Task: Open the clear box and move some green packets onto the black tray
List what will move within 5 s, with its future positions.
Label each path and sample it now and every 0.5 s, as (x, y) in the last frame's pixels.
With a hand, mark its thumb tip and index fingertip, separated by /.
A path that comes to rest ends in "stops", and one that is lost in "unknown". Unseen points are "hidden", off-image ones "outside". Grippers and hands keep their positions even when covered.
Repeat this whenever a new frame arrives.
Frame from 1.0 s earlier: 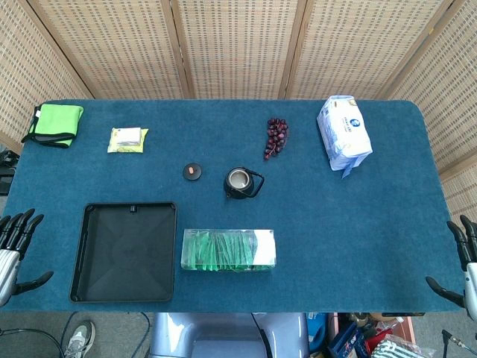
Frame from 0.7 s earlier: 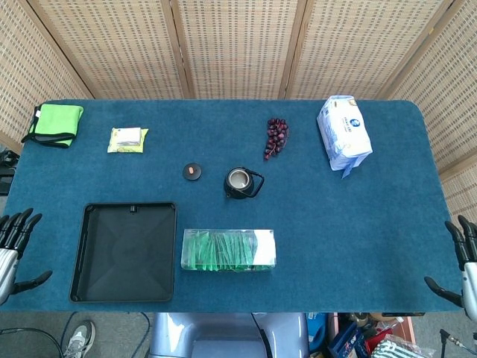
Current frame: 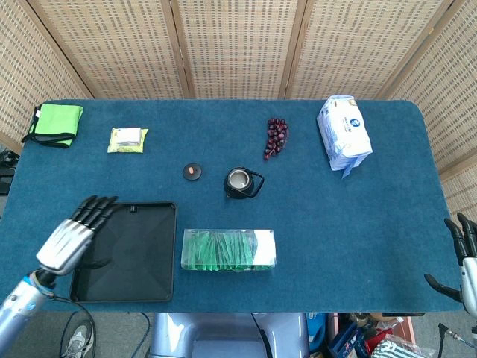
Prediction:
clear plastic box: (228, 250) (228, 250) (228, 250) (230, 248) (230, 247) (230, 244) (229, 239) (227, 240) (223, 239) (218, 237) (217, 233)
small bunch of green packets: (230, 251) (230, 251) (230, 251) (231, 250) (231, 249) (230, 250) (230, 245) (228, 242) (224, 247) (219, 249) (218, 250)
left robot hand: (110, 260)/(121, 206) (194, 268)/(225, 225) (221, 273)/(250, 238) (226, 261)/(248, 235) (223, 244)/(242, 220) (214, 226)/(228, 206) (207, 218)/(212, 208) (205, 219)/(208, 212) (203, 217)/(205, 209) (199, 216)/(203, 199) (192, 219)/(207, 179)
right robot hand: (425, 275)/(445, 219) (427, 272)/(447, 217) (437, 271)/(462, 216) (437, 271)/(462, 216) (438, 271)/(462, 216) (438, 271)/(462, 216) (437, 271)/(460, 216) (435, 272)/(458, 217) (433, 273)/(455, 217) (431, 273)/(452, 218) (430, 273)/(451, 218)

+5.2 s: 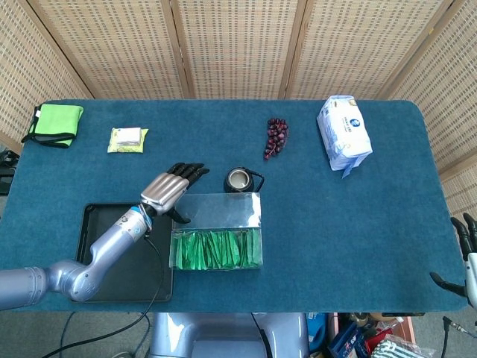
small bunch of green packets: (217, 250) (217, 250) (217, 250) (217, 250) (217, 250) (217, 250) (218, 249) (218, 243) (216, 231) (192, 215) (139, 221)
left robot hand: (189, 221)/(209, 171) (193, 241)/(215, 216) (198, 252)/(216, 235) (202, 251)/(216, 239) (204, 248)/(215, 240) (206, 246)/(214, 241) (208, 245)/(212, 242) (207, 239)/(210, 235) (200, 227)/(203, 222) (174, 218)/(177, 213) (121, 227)/(124, 220)
right robot hand: (430, 273)/(451, 218) (432, 272)/(453, 217) (434, 272)/(456, 217) (434, 272)/(457, 217) (434, 272)/(457, 217) (434, 272)/(457, 218) (434, 272)/(457, 218) (434, 273)/(456, 218) (432, 273)/(454, 219) (428, 276)/(447, 221) (423, 278)/(441, 222)

